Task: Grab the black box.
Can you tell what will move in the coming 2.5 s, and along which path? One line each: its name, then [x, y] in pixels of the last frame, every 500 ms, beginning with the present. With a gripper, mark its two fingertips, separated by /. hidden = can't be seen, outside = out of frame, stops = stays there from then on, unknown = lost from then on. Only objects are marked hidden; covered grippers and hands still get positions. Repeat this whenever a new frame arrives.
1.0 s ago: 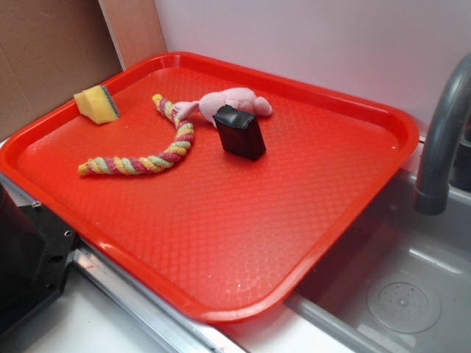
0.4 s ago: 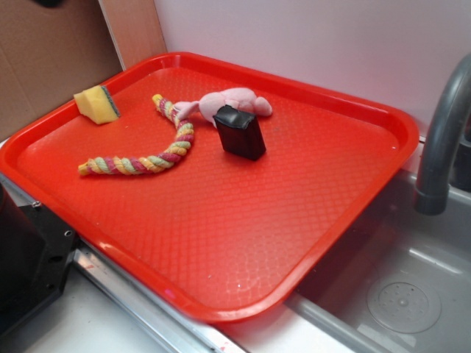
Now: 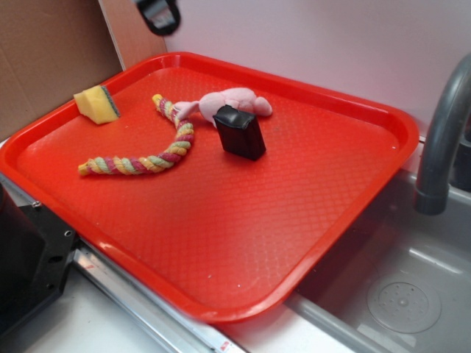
black box: [240, 133] [240, 133] [240, 133] [240, 133] [234, 133] [229, 132]
robot's right gripper: outside/[173, 24] [192, 9]/[181, 40] [205, 31]/[195, 63] [252, 111]/[237, 144] [251, 136]/[237, 166] [238, 116]/[234, 141]

